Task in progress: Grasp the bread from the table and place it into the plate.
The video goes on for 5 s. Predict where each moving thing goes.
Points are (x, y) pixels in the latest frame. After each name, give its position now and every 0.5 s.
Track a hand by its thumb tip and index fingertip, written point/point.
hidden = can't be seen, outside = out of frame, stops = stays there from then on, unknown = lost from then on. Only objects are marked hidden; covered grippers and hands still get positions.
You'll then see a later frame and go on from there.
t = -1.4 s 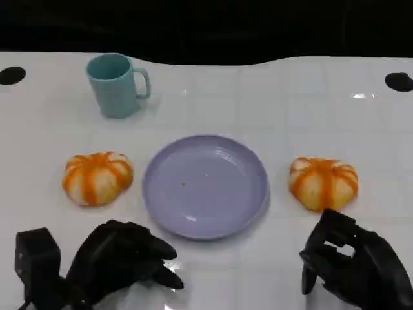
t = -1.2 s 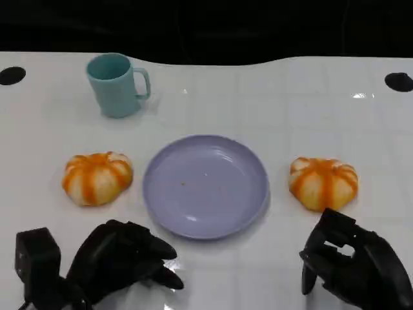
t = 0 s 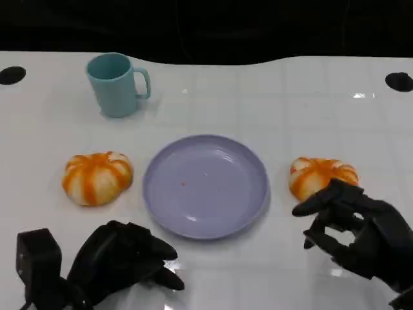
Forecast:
orange-striped bread roll: (323, 184) (323, 184) (323, 184) (323, 184) (323, 184) (324, 183) (324, 182) (320, 173) (299, 156) (254, 150) (226, 166)
left robot hand: (183, 287)/(177, 256) (184, 288)/(177, 257) (184, 289)/(177, 258) (185, 287)/(178, 256) (185, 288)/(179, 257) (185, 290)/(179, 259) (186, 292)/(180, 261) (186, 293)/(180, 262) (186, 292)/(180, 261) (185, 294)/(179, 263) (185, 296)/(179, 264)
right robot hand: (305, 232)/(293, 212) (320, 232)/(307, 178) (325, 232)/(310, 162) (323, 219)/(303, 148) (319, 219)/(301, 152) (316, 215)/(301, 160) (313, 211)/(302, 167) (308, 201)/(299, 165) (290, 185)/(280, 150) (250, 183)/(236, 147) (225, 196)/(206, 161)

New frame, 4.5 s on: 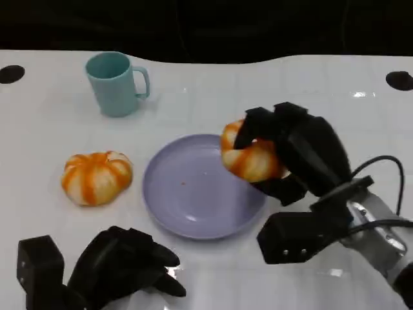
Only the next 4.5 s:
orange-striped bread roll: (254, 150) (226, 166) (224, 171) (216, 185) (209, 199) stops
right robot hand: (250, 183)/(236, 147) (225, 196)/(206, 161) (220, 201)/(197, 161) (223, 197)/(201, 151) (226, 192)/(205, 140) (244, 203)/(224, 153) (280, 223)/(277, 205) (301, 253)/(315, 281) (302, 260)/(316, 297) (296, 266)/(309, 309)

